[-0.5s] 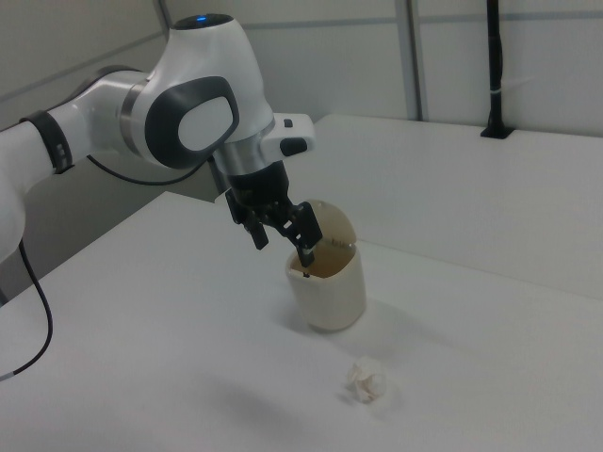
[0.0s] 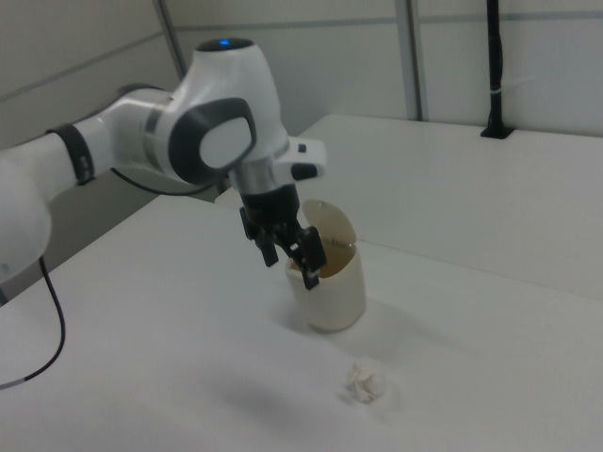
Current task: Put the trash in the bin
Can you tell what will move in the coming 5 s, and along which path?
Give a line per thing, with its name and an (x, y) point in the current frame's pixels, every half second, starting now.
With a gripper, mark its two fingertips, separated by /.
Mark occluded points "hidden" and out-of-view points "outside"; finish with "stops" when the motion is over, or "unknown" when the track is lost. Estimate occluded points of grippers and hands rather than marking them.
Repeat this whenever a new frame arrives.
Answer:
crumpled white paper: (367, 380) (367, 380) (367, 380) (368, 379) (358, 349) (339, 298) (322, 254) hidden hidden hidden hidden
gripper: (312, 283)/(275, 263) (355, 345)/(320, 323) (380, 385)/(345, 363) (383, 388)/(361, 374) (377, 339)/(361, 331) (337, 271)/(320, 267) (334, 256)/(315, 252) (335, 254)/(298, 248) (309, 273)/(270, 263) (301, 267)/(261, 254) (288, 266)/(248, 252)

